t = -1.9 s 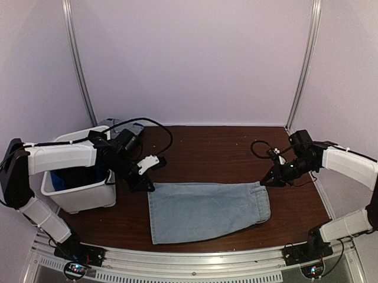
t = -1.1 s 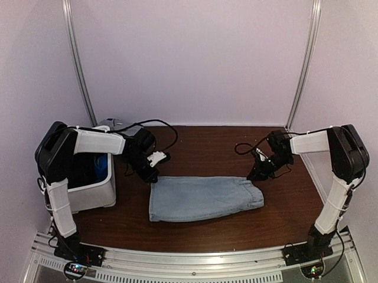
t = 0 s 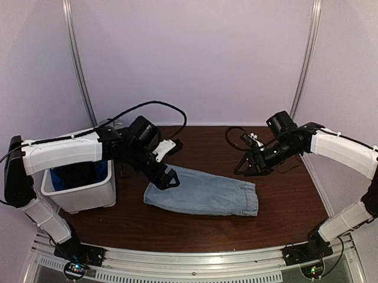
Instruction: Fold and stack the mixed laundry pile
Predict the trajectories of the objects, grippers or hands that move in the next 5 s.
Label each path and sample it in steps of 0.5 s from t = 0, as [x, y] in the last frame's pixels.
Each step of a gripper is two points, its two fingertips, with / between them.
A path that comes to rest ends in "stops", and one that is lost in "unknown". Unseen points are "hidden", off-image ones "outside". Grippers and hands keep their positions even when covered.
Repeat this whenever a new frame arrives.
light blue denim skirt: [198, 192] [198, 194] [198, 196] [198, 196] [192, 196] [188, 194] [193, 196] [197, 198] stops
left gripper: [167, 189]/[180, 184] [165, 205]/[175, 201] [160, 208]/[169, 204] [171, 194]/[177, 189] [188, 172]/[192, 168] [175, 160]/[182, 157] [169, 182]/[176, 180] [165, 169]/[173, 165] [146, 208]/[164, 199] [166, 238]/[177, 229] [196, 248]/[199, 242]
right gripper: [234, 172]/[245, 176] [230, 199]/[238, 202] [231, 209]/[238, 212] [232, 193]/[238, 195] [222, 215]/[227, 217] [207, 199]/[213, 201] [207, 215]/[212, 217] [202, 203]/[205, 206] [190, 198]/[196, 201] [185, 213]/[191, 216] [184, 222]/[190, 225]

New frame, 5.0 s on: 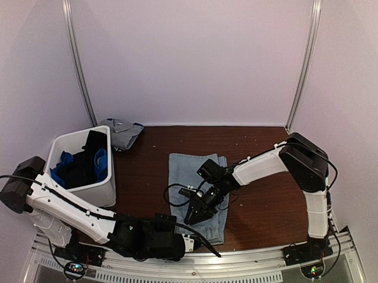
light blue denim skirt: [198, 199] [198, 199] [198, 199] [197, 202] [198, 209] [199, 204] stops
left gripper: [196, 248]/[200, 242] [204, 249]/[206, 244] [209, 250]/[211, 245] [211, 252]/[213, 247] [213, 255]/[216, 250] [210, 210]/[213, 205] [205, 184]/[208, 181] [204, 177]/[208, 173] [173, 169]/[185, 162] [182, 182]/[193, 176] [185, 182]/[193, 178]
right gripper: [184, 222]/[190, 225] [184, 222]/[190, 225] [184, 222]/[190, 225] [190, 186]/[197, 190] [194, 156]/[205, 160] [197, 170]/[206, 173] [201, 175]/[209, 178] [203, 166]/[210, 171] [217, 149]/[226, 155] [220, 164]/[228, 170] [207, 173]/[213, 177]

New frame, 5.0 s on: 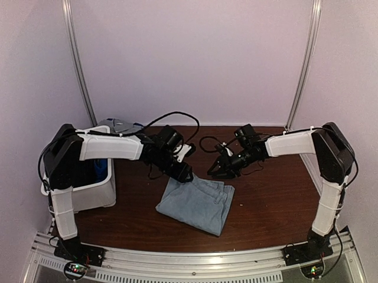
light blue denim skirt: [197, 203] [197, 203] [197, 203] [197, 203] [197, 202] [196, 200] [196, 199] [196, 198] [196, 196] [196, 191] [197, 189]
left gripper: [185, 182]/[193, 178] [179, 176]/[186, 172] [178, 174]/[184, 170] [183, 179]/[189, 175] [187, 181]/[191, 178] [183, 179]/[186, 176] [182, 179]/[185, 176] [182, 178]/[185, 175] [181, 177]/[184, 174] [178, 174]/[181, 171] [181, 165]/[186, 161]
right gripper: [207, 173]/[213, 177] [208, 181]/[213, 184] [209, 186]/[214, 188] [209, 185]/[214, 187] [211, 185]/[215, 187] [214, 177]/[220, 181] [217, 179]/[224, 184] [216, 179]/[222, 184] [213, 178]/[218, 181] [212, 175]/[216, 177] [211, 157]/[216, 161]

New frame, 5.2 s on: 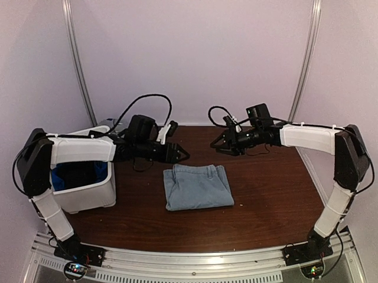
light blue denim skirt: [197, 188] [192, 185] [197, 181] [202, 178] [202, 177] stops
white laundry bin: [80, 171] [80, 171] [76, 172] [72, 174] stops
black garment: [81, 165] [81, 165] [77, 167] [73, 168] stops
bright blue garment: [78, 172] [78, 172] [74, 173] [69, 174] stops
left gripper: [184, 160]/[190, 156] [187, 181]/[191, 178] [157, 179]/[161, 176] [126, 177]/[131, 174] [141, 165]/[140, 158] [153, 155]/[149, 145] [151, 157]/[146, 146] [154, 159]/[149, 148] [155, 156]/[150, 145] [160, 164]/[161, 151] [165, 178]/[173, 160]
right gripper: [210, 146]/[216, 151] [207, 177]/[212, 182] [216, 168]/[222, 173] [225, 158]/[232, 163] [201, 165]/[206, 169] [178, 177]/[182, 181] [169, 194]/[175, 199] [172, 195]/[180, 201] [168, 191]/[175, 198] [172, 188]/[179, 195] [178, 186]/[186, 192]

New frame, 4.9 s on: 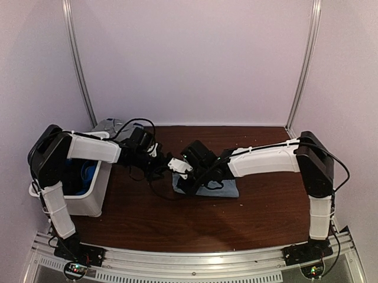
light blue denim skirt: [205, 177] [205, 177] [206, 176] [208, 176] [188, 161] [161, 143] [141, 129] [136, 121] [125, 121] [121, 126] [117, 128]
left gripper: [164, 176]/[172, 159] [168, 185]/[177, 168] [172, 185]/[180, 171] [178, 179]/[183, 170] [168, 158]/[172, 152] [150, 134]/[154, 130] [134, 122]/[139, 118] [129, 114]/[134, 111] [116, 115]/[120, 112] [108, 122]/[112, 119] [99, 123]/[102, 117]
right gripper: [178, 186]/[185, 192] [178, 184]/[186, 191] [179, 182]/[187, 189] [180, 179]/[188, 185] [196, 170]/[204, 177] [209, 162]/[220, 172] [206, 165]/[222, 174] [207, 167]/[222, 175] [207, 169]/[223, 177] stops

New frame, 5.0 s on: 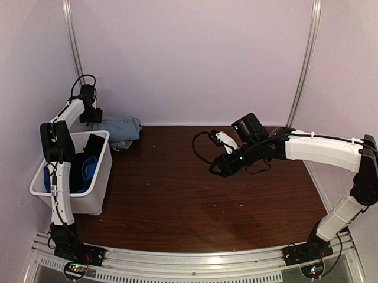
black garment: [74, 168] [74, 168] [74, 168] [74, 167] [73, 155] [115, 116] [196, 110] [219, 172] [197, 200] stops
left gripper: [98, 123]/[102, 117] [93, 114]/[93, 101] [83, 140]/[80, 124] [71, 157]/[75, 145] [61, 146]/[69, 138] [112, 77]/[114, 70] [198, 62]/[199, 59] [169, 124]/[172, 119] [152, 158]/[157, 149] [149, 163]/[154, 156] [148, 164]/[152, 157]
right gripper: [209, 170]/[224, 177] [218, 157]/[231, 166] [237, 128]/[250, 139] [240, 126]/[254, 138] [241, 129]/[255, 140] [245, 126]/[259, 138] [253, 124]/[267, 136] [253, 136]/[266, 145] [240, 158]/[254, 162] [229, 162]/[238, 167] [229, 163]/[234, 169]

